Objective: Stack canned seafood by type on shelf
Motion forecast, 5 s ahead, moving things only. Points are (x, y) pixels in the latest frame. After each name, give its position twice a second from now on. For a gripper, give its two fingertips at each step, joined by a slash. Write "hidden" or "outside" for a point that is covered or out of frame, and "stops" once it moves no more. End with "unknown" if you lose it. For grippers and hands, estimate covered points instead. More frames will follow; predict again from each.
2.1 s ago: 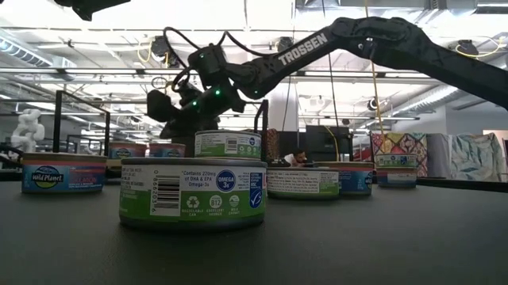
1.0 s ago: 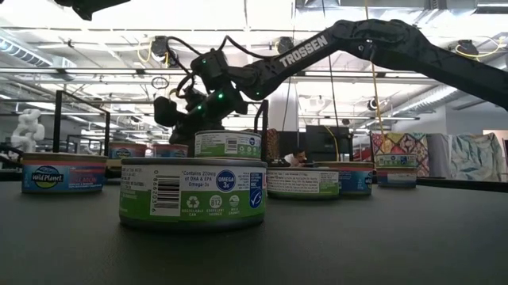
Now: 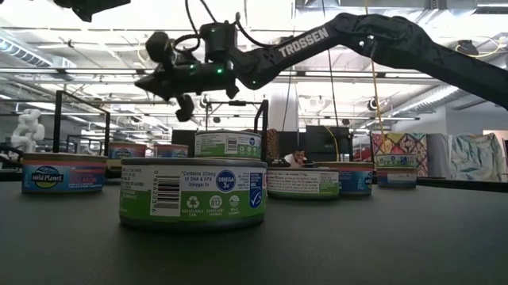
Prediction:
blue and pink salmon can: (63, 173) (63, 173) (63, 173) (63, 173) (63, 173) (63, 173) (63, 173) (62, 173) (61, 173) (68, 164) (76, 153)
left gripper: (130, 2)/(128, 1) (130, 3)/(128, 1) (129, 5)/(127, 2) (118, 23)/(115, 20) (88, 90)/(84, 88) (74, 130)/(76, 128) (69, 149)/(74, 148) (69, 156)/(75, 154) (68, 162)/(76, 161) (79, 154)/(86, 153) (92, 142)/(99, 142)
right gripper: (134, 84)/(138, 82) (155, 35)/(159, 34) outside outside outside outside outside outside outside outside outside

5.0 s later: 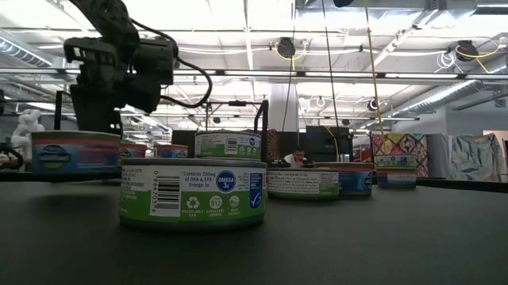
blue and pink salmon can: (76, 153) (143, 125) (162, 116) (168, 129) (175, 135) (171, 136) stops
left gripper: (92, 142)/(99, 142) (128, 117)/(134, 115) (148, 109)/(152, 108) (151, 122)/(154, 121) (159, 130)/(162, 128) (153, 131)/(156, 129) (153, 131)/(158, 127) (144, 99)/(148, 96) (135, 67)/(139, 65) (82, 55)/(87, 53) outside

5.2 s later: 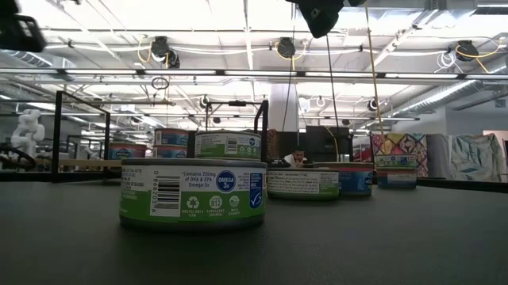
green and white tuna can: (228, 146) (228, 146) (228, 146) (228, 146) (232, 146) (235, 143) (250, 141) (268, 140) (284, 139) (290, 142) (298, 143)
left gripper: outside outside (144, 109)/(151, 106) (179, 137)/(183, 134) (195, 156)/(199, 151) (200, 150)/(204, 144) (218, 140)/(222, 134) (239, 131)/(243, 125) (256, 125)/(260, 119) (257, 135)/(261, 130) (260, 143)/(264, 139)
right gripper: (285, 1)/(288, 0) outside (279, 83)/(283, 80) (267, 133)/(265, 129) (264, 145)/(261, 139) (266, 146)/(263, 141) (283, 151)/(280, 146) (304, 157)/(300, 153) (320, 162)/(316, 159) (327, 152)/(323, 149) (337, 144)/(333, 141)

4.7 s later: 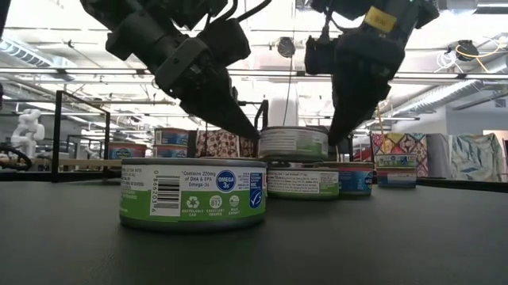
green and white tuna can: (294, 144) (302, 143) (303, 151) (303, 154) (303, 154) (303, 154) (303, 154) (305, 154) (316, 154) stops
green and white tuna can: (302, 184) (302, 184) (302, 184) (302, 184) (302, 184) (302, 184) (303, 184) (305, 184) (316, 184) stops
blue and pink salmon can: hidden hidden hidden hidden hidden hidden (228, 178) (232, 179) (240, 179) (236, 173) (227, 159)
left gripper: (256, 141)/(260, 136) (262, 145)/(266, 140) (247, 130)/(252, 126) (210, 130)/(215, 127) (200, 140)/(207, 137) (198, 153)/(207, 149) (197, 163)/(208, 160) (200, 167)/(211, 164) (208, 169)/(219, 168) (201, 162)/(211, 160) (189, 147)/(198, 145)
right gripper: (333, 146)/(329, 142) (340, 143)/(337, 139) (339, 142)/(336, 139) (331, 136)/(327, 132) stops

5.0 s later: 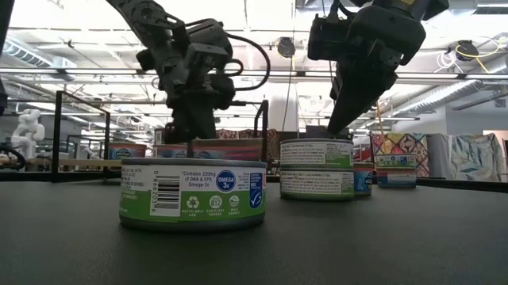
blue and pink salmon can: (227, 159) (203, 148) hidden hidden hidden hidden hidden (179, 158) (183, 120) (189, 106) (179, 82)
left gripper: (189, 147)/(198, 145) (176, 136)/(185, 134) (157, 152)/(167, 150) (151, 166)/(162, 165) (153, 167)/(164, 165) (153, 167)/(163, 165) (155, 167)/(163, 165) (152, 149)/(160, 147) (161, 111)/(167, 107) (166, 102)/(170, 99) (159, 77)/(162, 74)
right gripper: (332, 135)/(328, 131) (332, 135)/(328, 131) (330, 134)/(326, 130) (328, 134)/(324, 130) (328, 134)/(324, 131) (327, 133)/(322, 130) (324, 131)/(319, 127) stops

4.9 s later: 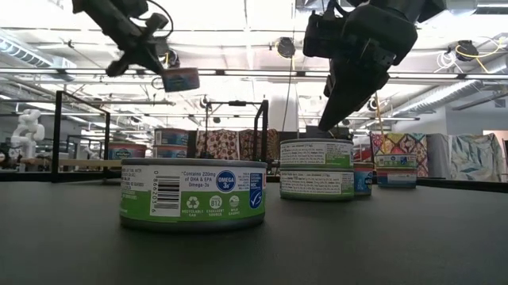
blue and pink salmon can: (181, 80) (170, 88) (160, 96) (163, 105) (176, 114) (174, 119) (170, 118) (166, 118) (160, 119) (149, 121) (138, 125)
left gripper: (161, 75)/(164, 72) (152, 82)/(155, 80) (143, 90)/(146, 87) (147, 98)/(150, 96) (159, 108)/(163, 106) (158, 113)/(161, 111) (155, 112)/(158, 109) (152, 110)/(155, 108) (146, 110)/(151, 108) (138, 112)/(142, 110) (131, 116)/(135, 114)
right gripper: (323, 131)/(318, 128) (321, 132)/(316, 129) (318, 133)/(314, 130) (314, 132)/(309, 129) (307, 131)/(303, 127) (304, 133)/(300, 129) (303, 133)/(299, 129) stops

